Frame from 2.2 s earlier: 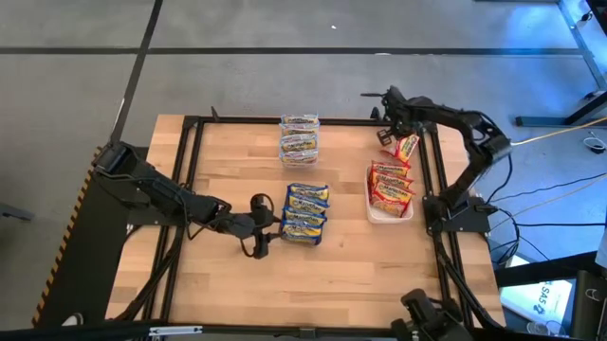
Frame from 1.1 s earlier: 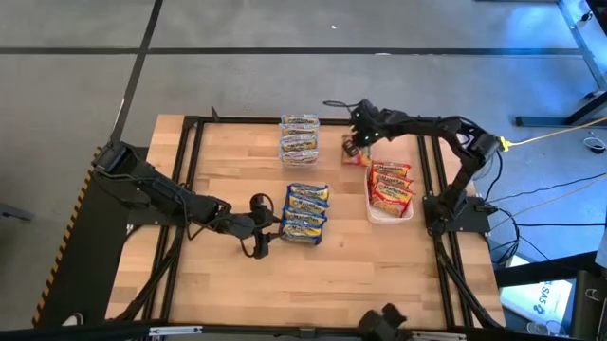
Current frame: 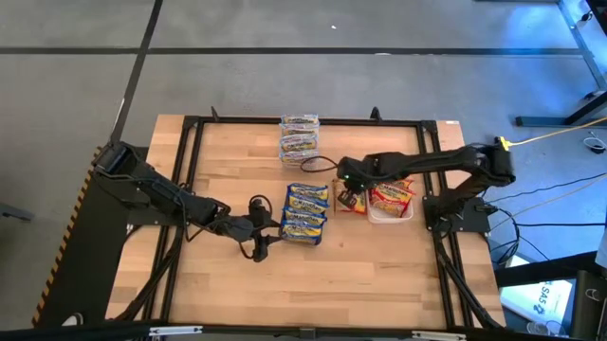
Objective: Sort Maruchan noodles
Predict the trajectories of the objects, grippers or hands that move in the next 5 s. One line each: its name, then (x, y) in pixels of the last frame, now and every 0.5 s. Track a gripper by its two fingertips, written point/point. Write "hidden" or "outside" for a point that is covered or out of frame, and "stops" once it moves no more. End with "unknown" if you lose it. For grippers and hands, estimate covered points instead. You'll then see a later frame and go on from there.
red ramen packet: (350, 197) (350, 210) (345, 236) (344, 242) (344, 250) (344, 261) (346, 277) (349, 294) (350, 294) (353, 290) (361, 273)
red ramen packet: (390, 174) (390, 173) (383, 181) (379, 189) stops
red ramen packet: (391, 186) (391, 185) (386, 192) (382, 199) stops
robot's left gripper: (282, 227)/(283, 239) (275, 244)/(277, 255) (274, 273)/(275, 284) (302, 302)/(302, 316) (307, 287)/(308, 301) (307, 287)/(308, 300) (313, 287)/(314, 301) (332, 294)/(331, 308) (331, 289)/(331, 302) (334, 285)/(334, 299) (339, 286)/(339, 299)
robot's right gripper: (348, 184)/(348, 184) (347, 204)/(347, 204) (346, 248)/(346, 248) (349, 271)/(349, 271) (347, 237)/(347, 237) (346, 272)/(346, 272) (367, 295)/(367, 295) (374, 299)/(376, 294) (357, 298)/(366, 286) (348, 295)/(354, 284) (345, 294)/(348, 285)

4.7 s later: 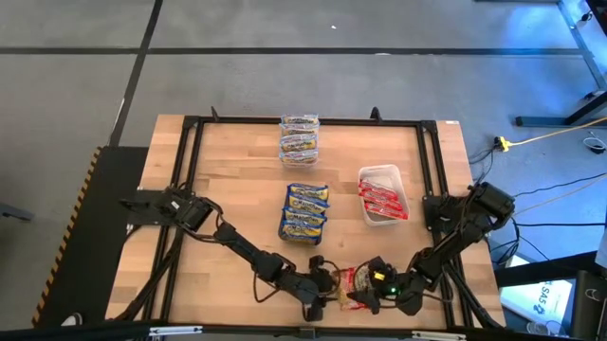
red ramen packet: (356, 288) (364, 262) (373, 237) (381, 211) (381, 204) (385, 201) (388, 198) (390, 193) (387, 188) (389, 193) (388, 200)
white plastic tray: (383, 195) (383, 195) (383, 194) (383, 194) (383, 187) (383, 184) (384, 181) (384, 178) (384, 177) (384, 183) (387, 191)
red ramen packet: (378, 190) (378, 190) (378, 190) (378, 189) (378, 182) (379, 179) (379, 177) (379, 173) (378, 167) (380, 176) (384, 176)
red ramen packet: (381, 200) (381, 199) (381, 198) (380, 197) (381, 189) (382, 187) (383, 184) (383, 180) (382, 174) (384, 183) (388, 185)
red ramen packet: (386, 209) (385, 207) (385, 206) (384, 204) (385, 196) (386, 193) (388, 191) (389, 186) (389, 180) (391, 189) (395, 196)
robot's left gripper: (337, 286)/(337, 299) (334, 288)/(334, 301) (308, 297)/(306, 310) stops
robot's right gripper: (346, 293)/(350, 282) (347, 294)/(348, 288) (368, 265)/(368, 259) (383, 225)/(384, 219) (385, 214)/(385, 208) (387, 200)/(387, 194) (385, 192)/(384, 187) (398, 197)/(397, 192) (401, 190)/(400, 185) (392, 207)/(390, 202) (390, 213)/(390, 208)

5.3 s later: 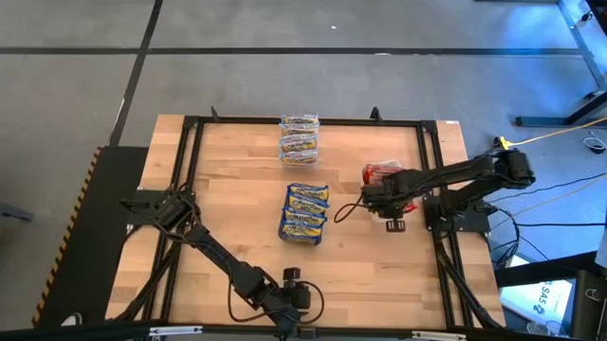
robot's left gripper: (308, 299)/(307, 313) (308, 299)/(307, 313) (308, 299)/(307, 313) (308, 301)/(307, 315) (308, 301)/(307, 315) (309, 300)/(307, 314) (309, 300)/(307, 314) (309, 300)/(307, 314) (308, 300)/(307, 314) (311, 293)/(310, 307) (301, 233)/(300, 246)
robot's right gripper: (388, 212)/(388, 205) (397, 213)/(397, 199) (401, 237)/(401, 224) (397, 223)/(398, 213) (395, 216)/(395, 205) (394, 212)/(394, 202) (393, 212)/(393, 208) (390, 217)/(390, 217) (387, 218)/(387, 216) (397, 222)/(400, 211) (379, 215)/(380, 209)

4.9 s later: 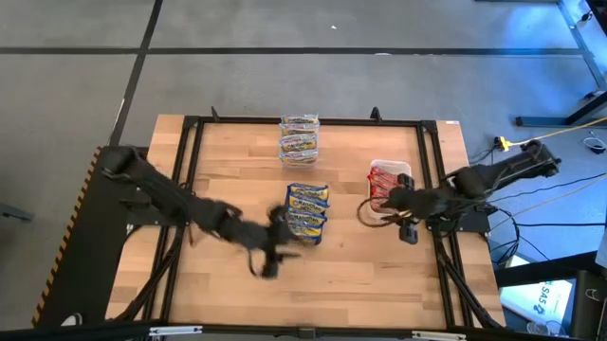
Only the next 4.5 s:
robot's left gripper: (306, 248)/(304, 262) (273, 197)/(273, 203) (255, 187)/(255, 189) (247, 189)/(247, 189) (241, 187)/(241, 188) (241, 191)/(241, 192) (240, 198)/(240, 199) stops
robot's right gripper: (381, 219)/(381, 209) (379, 207)/(379, 207) (382, 206)/(382, 206) (386, 200)/(386, 200) (386, 196)/(386, 196) (384, 204)/(384, 204) (385, 212)/(385, 212) stops

